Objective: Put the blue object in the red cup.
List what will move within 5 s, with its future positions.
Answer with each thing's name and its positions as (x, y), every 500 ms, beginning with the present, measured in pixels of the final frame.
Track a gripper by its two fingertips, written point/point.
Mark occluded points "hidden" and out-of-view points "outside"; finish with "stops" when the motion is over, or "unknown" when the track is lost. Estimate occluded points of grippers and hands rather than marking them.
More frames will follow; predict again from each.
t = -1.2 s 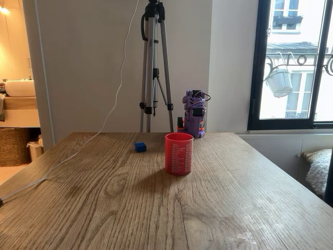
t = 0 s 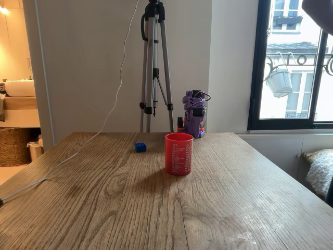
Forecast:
blue toy brick: (140, 147) (140, 147) (140, 147) (140, 147) (140, 147) (140, 147) (140, 147) (141, 147) (141, 147) (142, 147) (136, 124)
purple robot gripper: (197, 138)/(196, 136) (199, 139)/(198, 137) (201, 139)/(199, 138) (185, 131)/(186, 130) (150, 129)/(153, 130) (141, 134)/(146, 134) (139, 139)/(146, 140) (138, 142)/(146, 143) (136, 145)/(146, 145) (135, 149)/(146, 148) (129, 124)/(140, 126)

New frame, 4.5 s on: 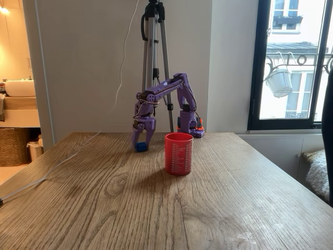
blue toy brick: (142, 147) (136, 124) (135, 107) (152, 113) (170, 119) hidden hidden hidden hidden hidden hidden
purple robot gripper: (135, 149)/(146, 148) (129, 124)/(140, 126) (128, 105)/(138, 109) (146, 112)/(155, 113) (164, 119)/(173, 118) (171, 123)/(177, 121) (170, 127)/(174, 124) (171, 123)/(174, 120) (177, 107)/(179, 106) (185, 111)/(186, 110) (193, 127)/(193, 126)

